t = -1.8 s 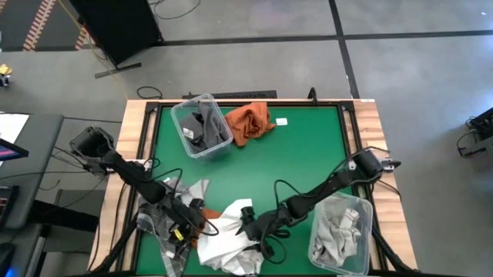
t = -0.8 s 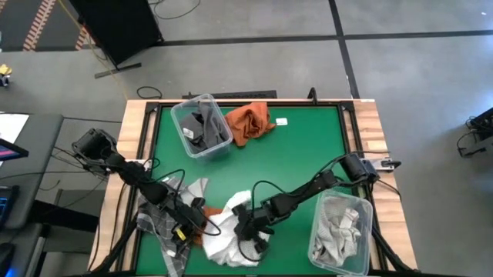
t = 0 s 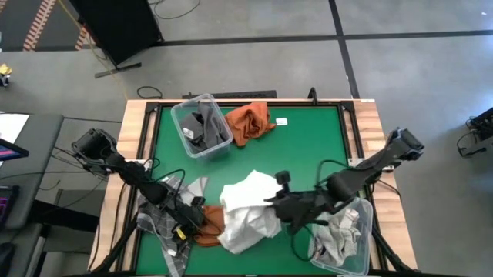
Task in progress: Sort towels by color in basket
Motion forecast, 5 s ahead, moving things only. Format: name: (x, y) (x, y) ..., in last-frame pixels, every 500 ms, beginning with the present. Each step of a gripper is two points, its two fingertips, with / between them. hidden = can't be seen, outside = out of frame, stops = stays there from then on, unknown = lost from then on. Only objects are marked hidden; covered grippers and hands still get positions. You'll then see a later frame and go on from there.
white towel: (251, 210) (270, 204) (277, 222) (279, 221) (279, 220) (276, 216) (289, 214) (313, 214) (333, 215) (339, 223) (339, 225)
orange towel: (220, 225) (220, 225) (220, 225) (220, 225) (220, 225) (220, 225) (221, 224) (223, 221) (225, 219) stops
robot's left gripper: (205, 226)/(201, 235) (205, 226)/(201, 235) (205, 226)/(201, 234) (206, 225)/(201, 234) (206, 225)/(202, 234) (206, 225)/(202, 234) (206, 225)/(202, 233) (207, 223)/(203, 232) (210, 220)/(206, 228) stops
robot's right gripper: (265, 203)/(265, 201) (282, 198)/(282, 196) (280, 222)/(279, 217) (281, 238)/(278, 217) (283, 238)/(281, 220) (279, 224)/(278, 222) (274, 205)/(274, 203) (322, 205)/(322, 202) (341, 221)/(341, 218) (329, 235)/(330, 233) (326, 239)/(329, 231)

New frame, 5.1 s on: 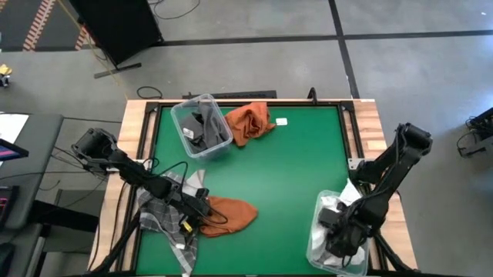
white towel: (339, 225) (338, 229) (335, 230) (334, 230) (340, 230) (341, 226) (335, 232) (327, 236) (324, 236) stops
orange towel: (227, 216) (229, 215) (231, 214) (231, 213) (231, 212) (231, 212) (231, 212) (231, 212) (231, 212) (235, 212) (241, 209)
clear plastic basket: (339, 233) (339, 233) (339, 233) (339, 233) (339, 233) (340, 230) (334, 234) (327, 239) stops
robot's left gripper: (211, 217)/(207, 225) (213, 217)/(209, 226) (222, 211)/(216, 225) (221, 208)/(214, 222) (222, 205)/(215, 218) (222, 205)/(215, 218) (222, 205)/(216, 218) (222, 205)/(216, 218) (222, 204)/(216, 217) (221, 207)/(215, 220) (228, 210)/(226, 216)
robot's right gripper: (326, 240)/(330, 230) (326, 231)/(329, 219) (322, 220)/(323, 208) (321, 211)/(323, 199) (333, 223)/(337, 213) (333, 220)/(336, 214) (321, 235)/(323, 230) (315, 240)/(316, 235) (316, 242)/(316, 237) (323, 231)/(323, 225) (319, 216)/(320, 210)

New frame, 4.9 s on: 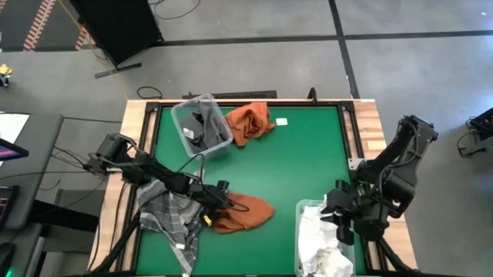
orange towel: (242, 212) (236, 196) (228, 137) (214, 119) (207, 107) (203, 119) (202, 122) (201, 125) (201, 128) (200, 131) (196, 133)
clear plastic basket: (202, 127) (202, 127) (202, 127) (202, 127) (202, 127) (202, 127) (202, 134) (202, 134) (202, 134) (202, 135) (199, 140)
robot's left gripper: (228, 208)/(224, 218) (227, 194)/(227, 195) (214, 138)/(214, 139) (190, 109)/(190, 109) (196, 118)/(197, 119) (201, 132)/(202, 133) (200, 132)/(201, 135) (196, 117)/(200, 124) (205, 110)/(209, 117) (207, 128)/(209, 134) (205, 127)/(208, 134)
robot's right gripper: (320, 218)/(321, 212) (311, 204)/(312, 198) (307, 197)/(308, 190) (307, 196)/(308, 190) (308, 201)/(308, 194) (305, 205)/(305, 198) stops

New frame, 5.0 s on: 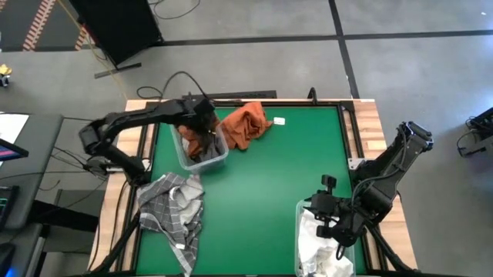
orange towel: (196, 133) (197, 133) (198, 134) (198, 134) (199, 134) (199, 133) (199, 133) (201, 136) (203, 139) (204, 142) (203, 146)
orange towel with white tag: (245, 125) (245, 125) (245, 125) (245, 126) (244, 128) (244, 128) (242, 128) (234, 125) (225, 122) (217, 123) (212, 138)
robot's left gripper: (205, 127)/(208, 134) (215, 115)/(218, 123) (238, 114)/(242, 126) (250, 112)/(253, 126) (249, 121)/(252, 133) (251, 129)/(252, 134) (252, 125)/(252, 125) (242, 120)/(242, 120) (220, 117)/(220, 118) (208, 119)/(208, 120) (211, 134)/(211, 134)

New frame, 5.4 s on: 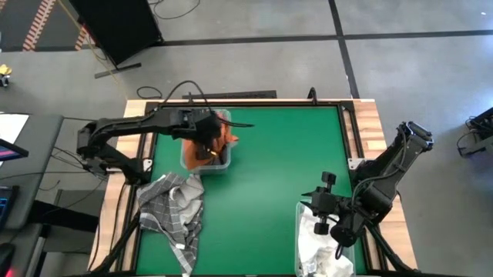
robot's left gripper: (210, 137)/(210, 137) (208, 146)/(208, 147) (212, 141)/(213, 148) (211, 136)/(213, 148) (208, 135)/(209, 148) (207, 142)/(206, 156) (202, 162)/(199, 176) (192, 174)/(188, 188) (185, 193)/(181, 205) (180, 201)/(177, 212) (177, 204)/(172, 221)
robot's right gripper: (301, 200)/(302, 194) (296, 196)/(298, 189) (292, 191)/(294, 185) (286, 185)/(288, 179) (284, 176)/(286, 170) (288, 154)/(291, 149) (320, 122)/(324, 118) (323, 109)/(327, 106) (325, 117)/(329, 114) (322, 118)/(326, 116) (321, 123)/(325, 120)

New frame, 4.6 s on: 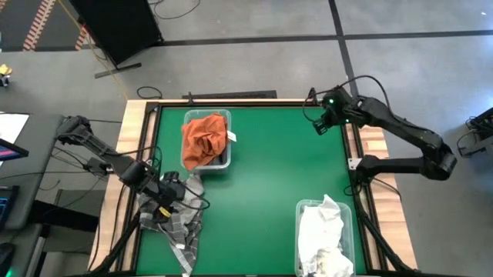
gray plaid towel: (170, 217) (171, 218) (172, 218) (174, 219) (184, 223) (186, 222) (189, 221) stops
light gray towel: (189, 196) (189, 196) (189, 196) (191, 196) (200, 196) (214, 200) (228, 203) (234, 205) stops
robot's left gripper: (181, 200)/(177, 212) (175, 205)/(170, 222) (176, 205)/(171, 220) (172, 212)/(172, 212) (188, 177)/(188, 177) (189, 164)/(189, 164) (184, 192)/(184, 192) (184, 198)/(184, 200) (186, 201)/(185, 222) (191, 207)/(189, 228) (191, 211)/(189, 223)
robot's right gripper: (322, 118)/(326, 116) (320, 126)/(324, 123) (316, 138)/(319, 134) (315, 140)/(318, 136) (312, 140)/(315, 136) (308, 141)/(311, 137) (306, 144)/(309, 140) (306, 144)/(308, 140) (306, 143)/(308, 139) (305, 144)/(308, 140) (302, 145)/(305, 141)

